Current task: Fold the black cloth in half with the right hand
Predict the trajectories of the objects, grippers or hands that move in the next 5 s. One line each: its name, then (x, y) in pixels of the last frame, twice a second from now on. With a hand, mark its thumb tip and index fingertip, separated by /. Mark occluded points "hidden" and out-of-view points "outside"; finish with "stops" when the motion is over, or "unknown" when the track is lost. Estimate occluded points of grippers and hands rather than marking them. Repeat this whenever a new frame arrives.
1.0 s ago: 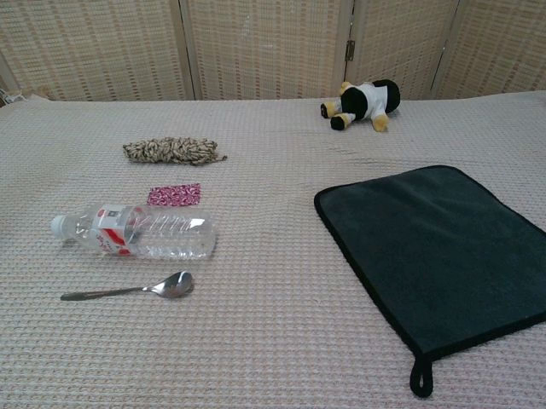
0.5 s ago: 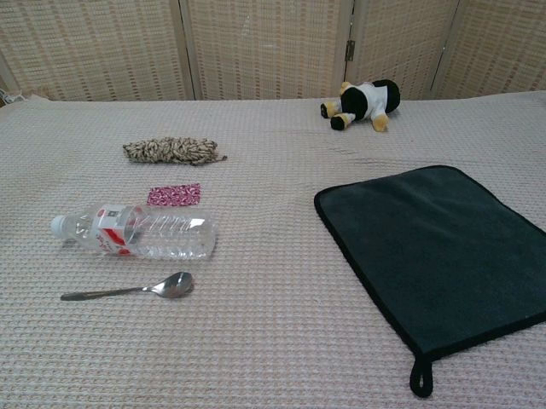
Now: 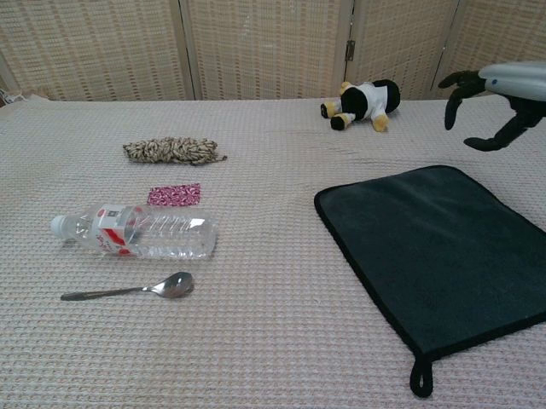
black cloth with yellow underside: (449, 252) (449, 252) (449, 252) (449, 252) (449, 252) (455, 257) (467, 270) (471, 277) (473, 280) stops
right five-fingered robot hand: (466, 141)/(449, 128) (396, 154)/(385, 146) (389, 178)/(379, 170) (380, 182)/(377, 176) (383, 185)/(384, 179) (416, 210)/(414, 202) (474, 269)/(466, 259) (494, 298)/(485, 288) (507, 305)/(484, 288) (515, 294)/(461, 261) (541, 265)/(467, 205)

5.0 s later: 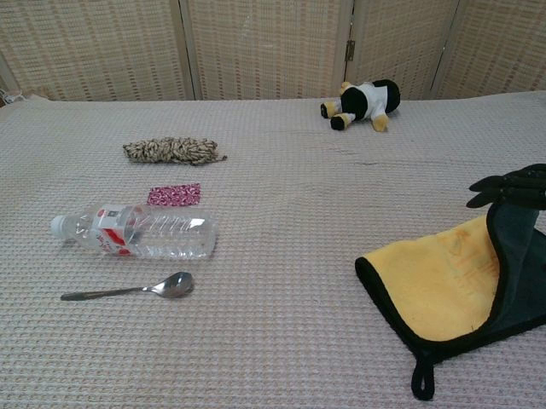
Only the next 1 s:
right five-fingered robot hand: (541, 265)/(467, 205) (524, 242)/(465, 201) (537, 217)/(544, 175)

